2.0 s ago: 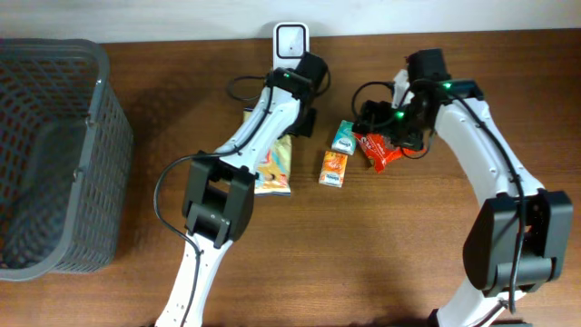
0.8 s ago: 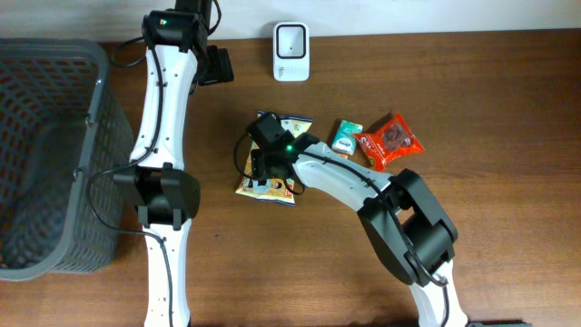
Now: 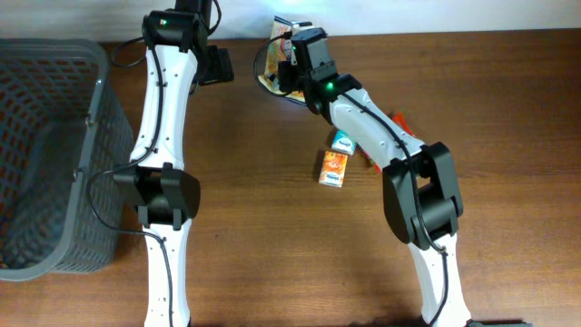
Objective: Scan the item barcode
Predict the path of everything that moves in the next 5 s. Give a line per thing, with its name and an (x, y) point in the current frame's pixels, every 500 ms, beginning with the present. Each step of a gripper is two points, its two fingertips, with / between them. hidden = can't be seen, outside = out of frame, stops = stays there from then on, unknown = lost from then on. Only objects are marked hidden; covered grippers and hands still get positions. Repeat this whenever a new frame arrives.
yellow snack bag: (284, 61) (514, 85) (573, 200) stops
red snack packet: (389, 143) (389, 143) (389, 143) (389, 143) (360, 99) (295, 89) (262, 103) (266, 104) (274, 107) (275, 106) (269, 56)
robot's right gripper: (291, 65)/(291, 65) (530, 83)/(530, 83) (559, 103)/outside (366, 139)/(399, 148) (386, 137)/(386, 137) (312, 39)/(313, 39) (283, 68)/(294, 67) (265, 113)/(275, 109) (275, 56)/(275, 56) (278, 105)/(289, 103) (276, 63)/(277, 63)

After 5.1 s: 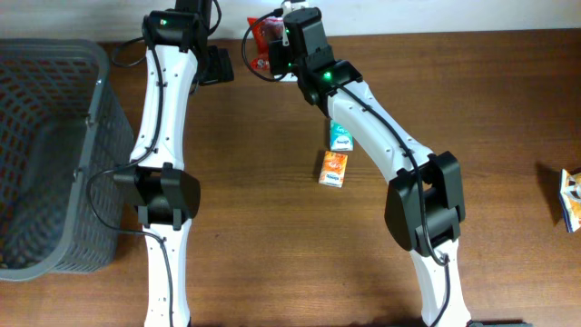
red snack packet: (267, 44) (340, 41) (417, 89) (417, 88) (533, 140) (560, 150) stops
teal tissue pack: (341, 134) (341, 134) (341, 134) (341, 134) (341, 134) (341, 134) (341, 134) (331, 104) (302, 88) hidden hidden
robot's right gripper: (281, 44)/(281, 44) (325, 25)/(325, 25) (470, 52)/(477, 55) (419, 96)/(421, 96) (556, 147)/outside (433, 69)/(469, 85) (343, 132)/(360, 137) (339, 108)/(339, 108) (310, 91)/(310, 91) (298, 29)/(299, 29) (375, 41)/(375, 41)

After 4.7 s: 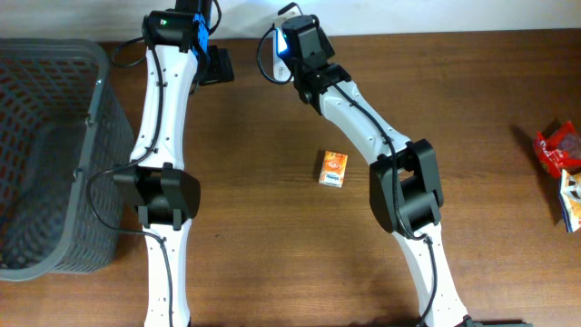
orange tissue pack: (333, 169) (333, 169) (333, 169) (331, 169) (301, 141) (312, 72) hidden hidden hidden hidden hidden
robot's right gripper: (307, 39)/(307, 38) (533, 94)/(533, 94) (514, 100)/(556, 122) (329, 168)/(351, 172) (291, 128)/(292, 128) (296, 107)/(296, 107) (320, 39)/(320, 39) (305, 29)/(305, 29) (296, 40)/(296, 39) (373, 15)/(373, 14) (566, 128)/outside

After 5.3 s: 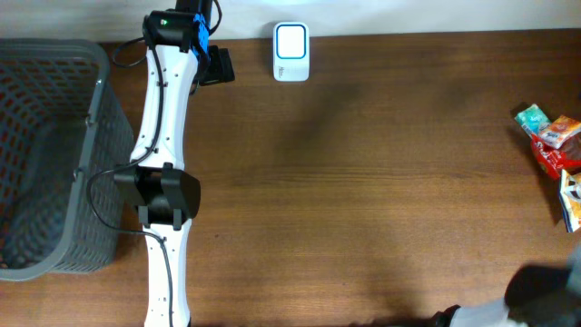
robot's left gripper: (178, 86)/(221, 77) (179, 86)/(221, 77) (179, 86)/(221, 77) (179, 86)/(221, 77) (179, 86)/(221, 77) (179, 86)/(221, 77) (179, 86)/(221, 77) (179, 86)/(221, 77) (191, 98)/(234, 91) (198, 141)/(245, 147) (145, 222)/(198, 220)
robot's right gripper: outside (478, 231)/(528, 264) (457, 240)/(511, 261) (398, 207)/(446, 195) (401, 198)/(449, 190) (405, 200)/(453, 193) stops

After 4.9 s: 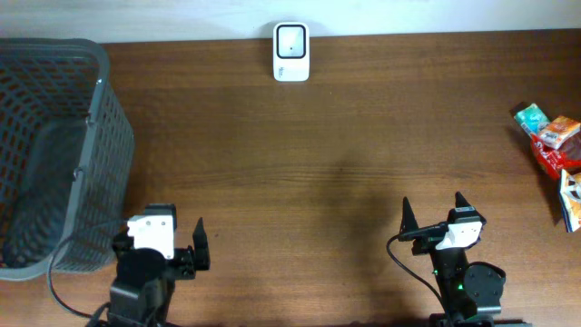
robot's left gripper: (144, 221)/(198, 219) (139, 214)/(189, 208) (139, 210)/(189, 205) stops

